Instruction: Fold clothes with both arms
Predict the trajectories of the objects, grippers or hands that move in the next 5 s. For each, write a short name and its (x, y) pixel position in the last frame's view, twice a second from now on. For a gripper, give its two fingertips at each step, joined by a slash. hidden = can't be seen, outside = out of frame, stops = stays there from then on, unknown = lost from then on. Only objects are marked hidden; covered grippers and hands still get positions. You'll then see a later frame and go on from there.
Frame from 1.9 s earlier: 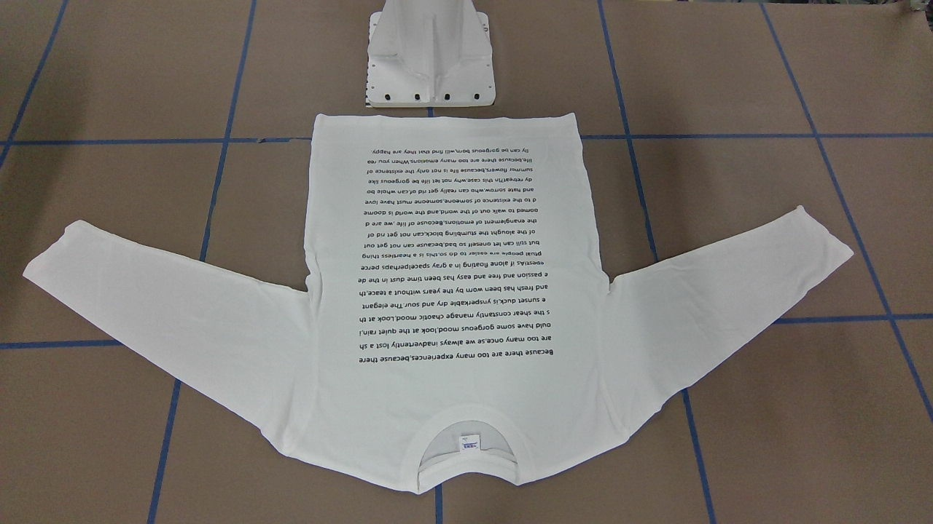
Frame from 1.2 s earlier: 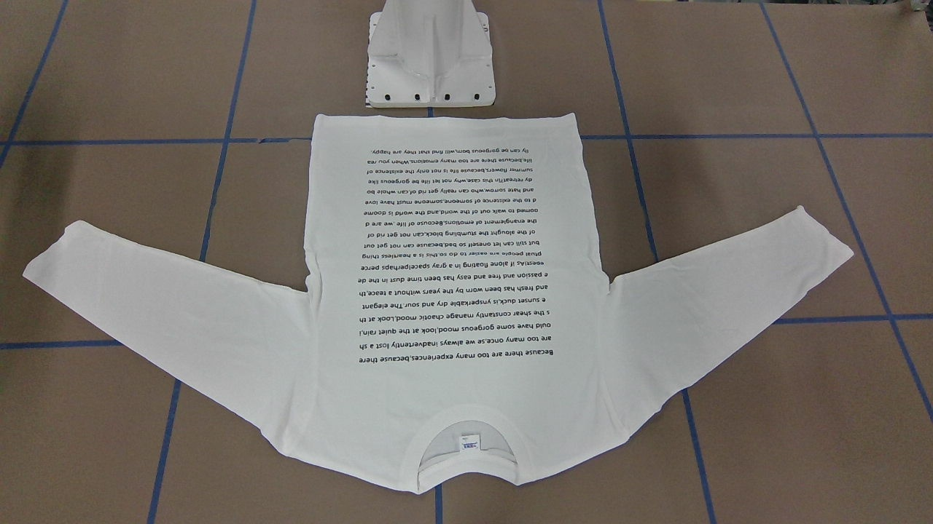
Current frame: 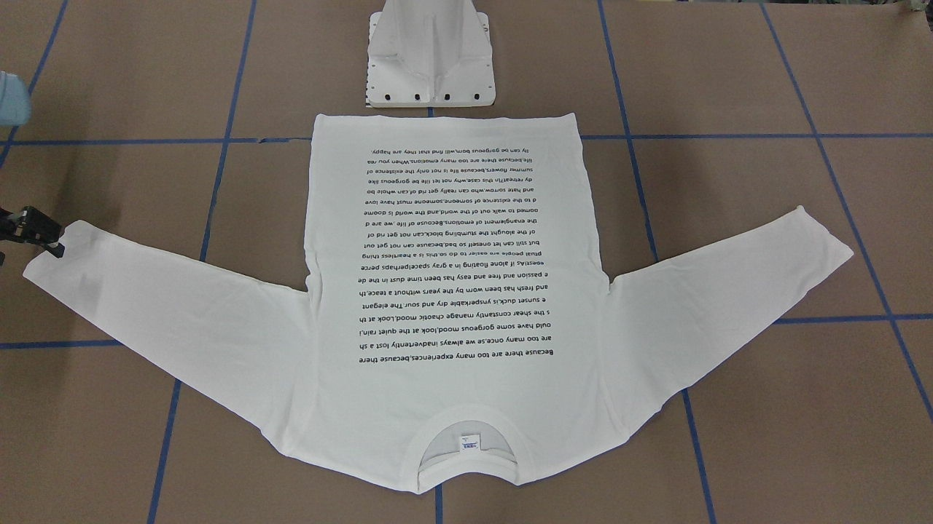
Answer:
white long-sleeved printed shirt: (449, 301) (449, 301) (449, 301) (450, 301) (454, 302) (458, 302) (465, 303) (484, 305) (496, 304) stops
robot's right gripper: (60, 254)/(5, 261) (61, 259)/(7, 266) (61, 269)/(12, 274) (53, 272)/(33, 274) (53, 269)/(52, 270) (101, 258)/(100, 258) (188, 278)/(186, 278) (345, 292)/(343, 292) (515, 263)/(514, 264) (557, 270)/(555, 271) (582, 244)/(581, 245)

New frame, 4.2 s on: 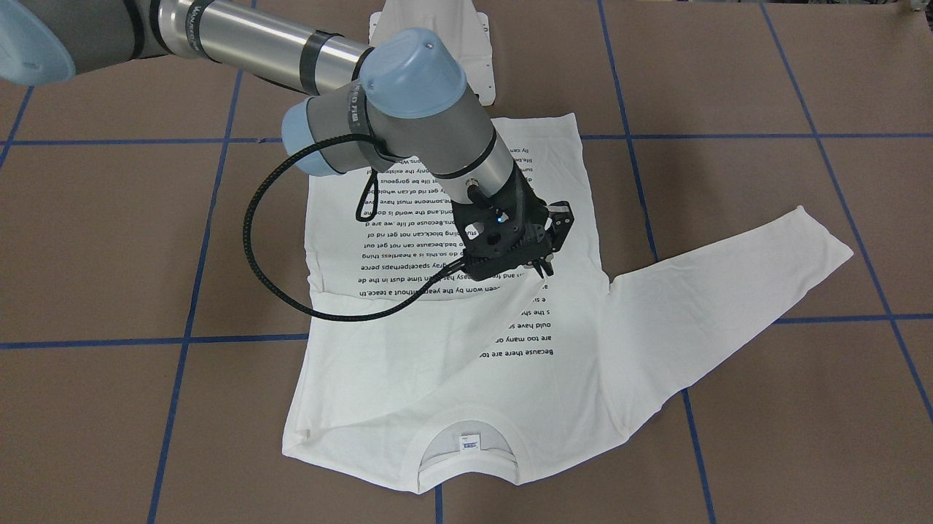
robot's left gripper: outside outside outside outside outside outside (916, 233)/(873, 235) (869, 232)/(830, 240) (860, 234)/(821, 241) (851, 234)/(812, 241) (850, 235)/(812, 241)
robot's right gripper: (547, 271)/(545, 271) (573, 255)/(572, 255) (583, 247)/(581, 248) (602, 257)/(598, 259) (626, 248)/(581, 265) (589, 253)/(529, 266) (443, 251)/(379, 255) (296, 224)/(230, 233) (267, 210)/(202, 220) stops

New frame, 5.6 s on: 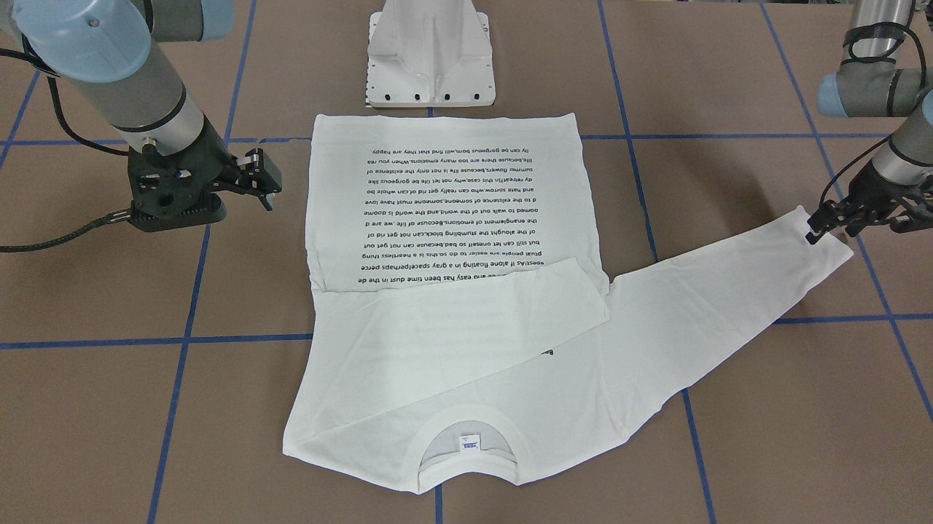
white long-sleeved printed shirt: (501, 303) (501, 303) (501, 302) (500, 301) (487, 302) (473, 302) (465, 303) stops
robot's left gripper: (847, 235)/(809, 241) (837, 239)/(812, 243) (821, 241)/(816, 242) (795, 232)/(794, 232) (738, 233)/(737, 233) (610, 237)/(609, 237) (470, 211)/(469, 211) (424, 235)/(423, 235) (385, 257)/(384, 257) (363, 248)/(361, 248) (392, 254)/(342, 252)
robot's right gripper: (268, 205)/(203, 216) (267, 206)/(201, 216) (263, 207)/(197, 217) (252, 207)/(186, 216) (224, 197)/(158, 204) (205, 198)/(139, 205) (193, 198)/(128, 204) (189, 198)/(124, 204) (183, 199)/(118, 204) stops

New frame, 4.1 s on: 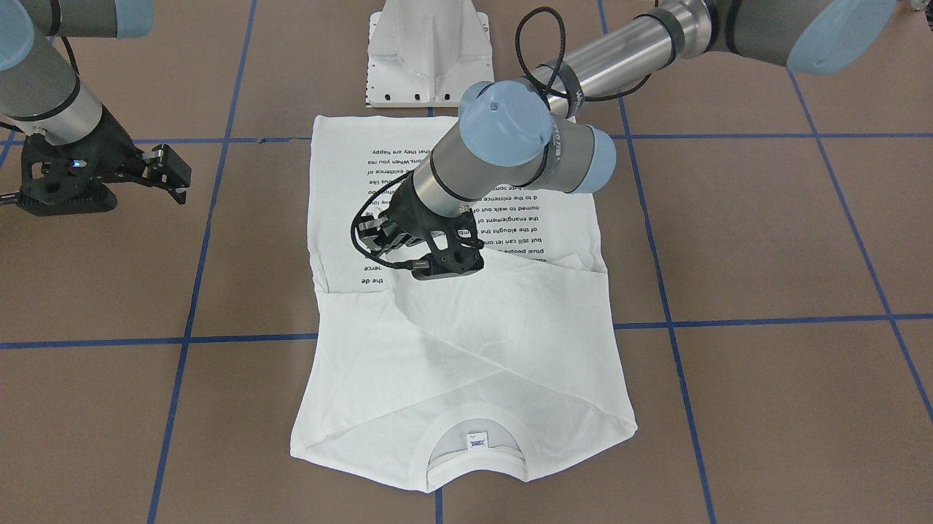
robot's left gripper: (375, 252)/(374, 252) (371, 250)/(351, 251) (399, 257)/(346, 254) (468, 245)/(415, 237) (564, 194)/(511, 181) (600, 165)/(548, 151) stops
robot's right gripper: (182, 199)/(117, 204) (180, 202)/(116, 206) (185, 207)/(121, 212) (215, 195)/(154, 199) (302, 153)/(250, 152) (347, 121)/(301, 118) (354, 123)/(309, 121) (349, 126)/(305, 123) (345, 130)/(304, 127) (339, 133)/(310, 130) (328, 132)/(324, 132)

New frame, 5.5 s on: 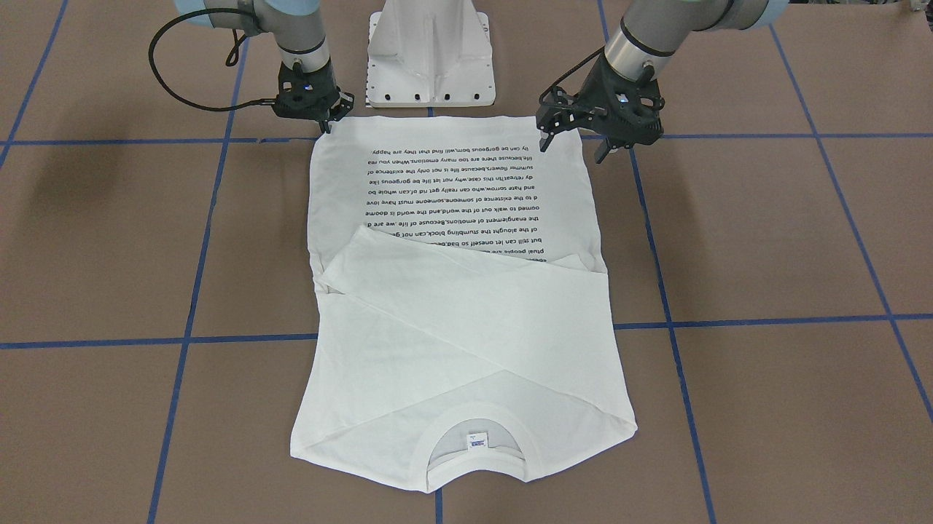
white long-sleeved printed shirt: (459, 303) (459, 303) (459, 303) (459, 303) (459, 303) (459, 303) (459, 303) (459, 301) (459, 297) (457, 261) (454, 225)
robot's left gripper: (593, 160)/(543, 149) (588, 139)/(543, 138) (594, 122)/(552, 128) (584, 112)/(549, 120) (584, 116)/(553, 122) (582, 119)/(556, 125) (575, 122)/(563, 125) (565, 121)/(564, 121) (559, 98)/(558, 98) (570, 58)/(569, 58) (562, 13)/(561, 13)
robot's right gripper: (327, 131)/(326, 130) (334, 126)/(333, 126) (335, 127)/(334, 127) (335, 128)/(333, 128) (334, 129)/(333, 129) (334, 130)/(332, 130) (334, 130)/(332, 130) (333, 131)/(331, 131) (326, 124)/(324, 124) (306, 75)/(304, 75) (301, 29)/(299, 29)

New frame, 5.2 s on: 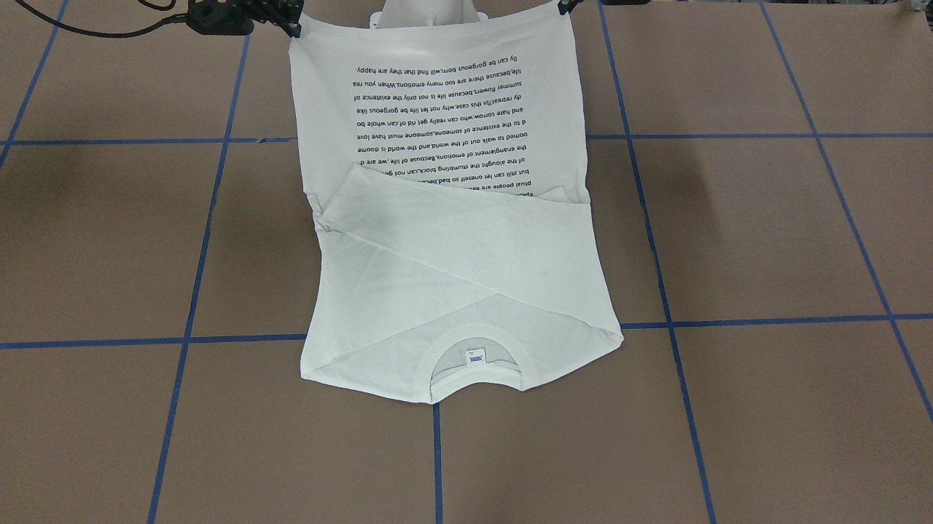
white long-sleeved printed shirt: (453, 210) (456, 237) (458, 263) (460, 274) (461, 285) (461, 293) stops
robot's left gripper: (563, 12)/(562, 12) (592, 45)/(591, 45) (606, 113)/(605, 113) (618, 183)/(617, 183) (625, 245)/(624, 245) (636, 285)/(635, 285) (637, 313)/(636, 314) (636, 321)/(635, 322) (642, 322)/(627, 328) (664, 317)/(619, 334) (667, 307)/(620, 323)
robot's right gripper: (298, 33)/(296, 33) (287, 72)/(286, 72) (287, 139)/(286, 139) (291, 209)/(289, 209) (306, 260)/(304, 260) (315, 306)/(313, 306) (311, 342)/(309, 341) (311, 352)/(309, 351) (319, 348)/(308, 345) (328, 329)/(278, 322) (329, 249)/(280, 245)

